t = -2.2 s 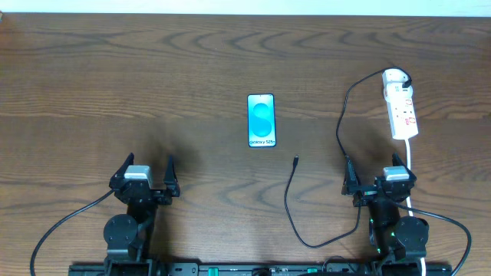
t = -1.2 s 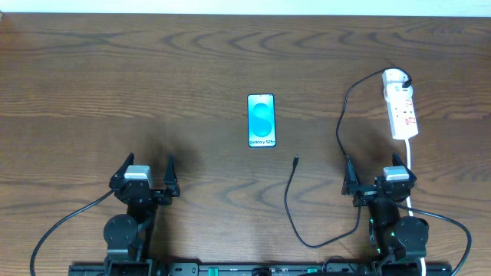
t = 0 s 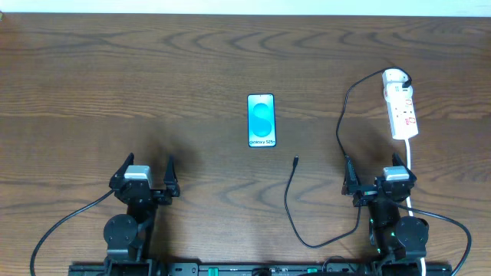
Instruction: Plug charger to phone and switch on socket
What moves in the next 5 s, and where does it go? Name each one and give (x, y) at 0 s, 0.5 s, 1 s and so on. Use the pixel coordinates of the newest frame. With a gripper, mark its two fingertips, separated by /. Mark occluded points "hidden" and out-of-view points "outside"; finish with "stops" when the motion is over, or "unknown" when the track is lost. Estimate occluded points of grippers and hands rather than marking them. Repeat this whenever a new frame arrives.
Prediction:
robot's left gripper: (133, 156)/(170, 157) (133, 156)/(170, 157) (142, 154)/(178, 157) (129, 139)/(170, 145) (134, 101)/(174, 105) (160, 99)/(198, 99) (212, 94)/(247, 96) (235, 102)/(268, 103) (245, 109)/(275, 110) (242, 110)/(271, 111) (250, 111)/(280, 113)

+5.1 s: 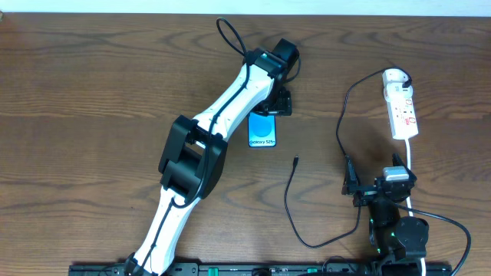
blue-screen smartphone: (262, 120) (262, 120) (262, 120) (262, 120) (261, 120) (261, 120) (261, 121) (265, 124) (284, 121) (282, 101) (265, 82)
robot's left gripper: (250, 111)/(280, 113) (249, 113)/(279, 115) (249, 118)/(277, 120) (247, 116)/(276, 118) (246, 117)/(275, 119) (249, 118)/(273, 119) (249, 119)/(273, 120) (254, 121)/(279, 121) (279, 128)/(302, 119) (278, 106)/(291, 85) (259, 88)/(265, 63)

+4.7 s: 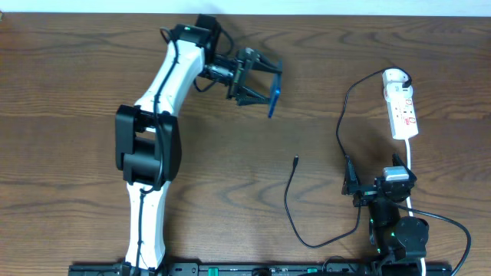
blue-screen smartphone: (275, 90) (258, 77) (258, 77) (252, 75) stops
robot's left gripper: (270, 96)/(279, 72) (255, 87)/(261, 60) (255, 86)/(260, 60) (249, 85)/(254, 58) stops
robot's right gripper: (348, 159)/(391, 154) (348, 159)/(391, 154) (348, 159)/(391, 154) (348, 159)/(391, 154) (348, 159)/(391, 154) (330, 165)/(368, 151) (341, 164)/(383, 139) (314, 133)/(343, 103) (309, 124)/(335, 118) (335, 131)/(372, 141) (306, 109)/(337, 114)

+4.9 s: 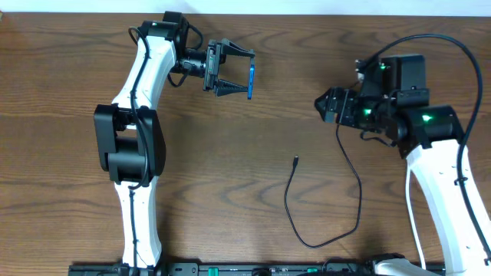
blue-screen smartphone: (251, 75) (251, 75) hidden hidden hidden hidden hidden hidden hidden (260, 69) (261, 73)
robot's right gripper: (316, 104)/(345, 110) (272, 86)/(305, 85) (239, 80)/(274, 80) (241, 74)/(271, 77) (244, 73)/(264, 75) (245, 74)/(259, 75) (247, 74)/(256, 74) (251, 74)/(252, 74) (251, 75)/(251, 75) (273, 59)/(273, 59) (271, 78)/(271, 78)

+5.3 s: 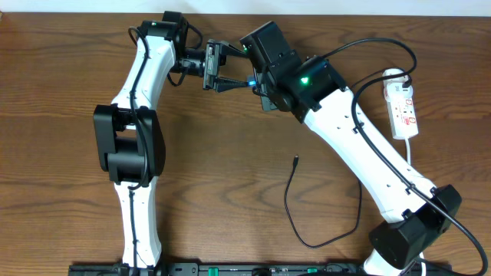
blue-screen smartphone: (262, 77) (255, 72) (252, 71) (252, 72) (252, 73) (251, 75) (250, 77) (248, 78) stops
robot's left gripper: (249, 82)/(252, 58) (249, 81)/(252, 60) (249, 79)/(252, 63) (250, 76)/(251, 66) (250, 73)/(251, 71) (250, 74)/(250, 72) (248, 74)/(248, 73) (245, 75)/(245, 75) stops
robot's right gripper: (268, 78)/(268, 78) (261, 72)/(261, 72) (258, 71)/(258, 71) (258, 71)/(258, 71) (256, 72)/(256, 72) (254, 59)/(256, 80) (281, 33)/(303, 70) (330, 95)/(369, 112) (300, 145)/(318, 151) (294, 164)/(305, 170) (290, 164)/(299, 169)

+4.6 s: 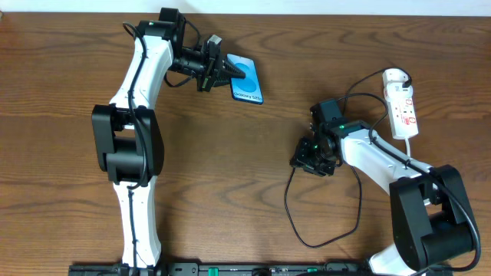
blue-screen smartphone: (245, 79) (245, 79) (245, 79) (245, 79) (245, 79) (249, 71) (254, 59) (259, 46) (259, 40) stops
black charger cable: (340, 163) (340, 163) (340, 163) (340, 163) (340, 163) (336, 159) (330, 154) (322, 149) (314, 138) (311, 133) (310, 129)
robot's left gripper: (243, 77)/(244, 76) (243, 77)/(244, 76) (243, 77)/(244, 76) (243, 77)/(244, 76) (243, 77)/(244, 76) (246, 72)/(246, 71) (252, 64)/(252, 64) (258, 44)/(258, 44) (258, 37)/(258, 37) stops
robot's right gripper: (293, 163)/(304, 168) (288, 166)/(297, 170) (289, 165)/(298, 170) (291, 166)/(298, 169) (294, 167)/(297, 168) (295, 167)/(295, 167) (279, 145)/(279, 145) (263, 138)/(263, 138) (257, 121)/(257, 121) (257, 110)/(257, 110) (260, 102)/(260, 102)

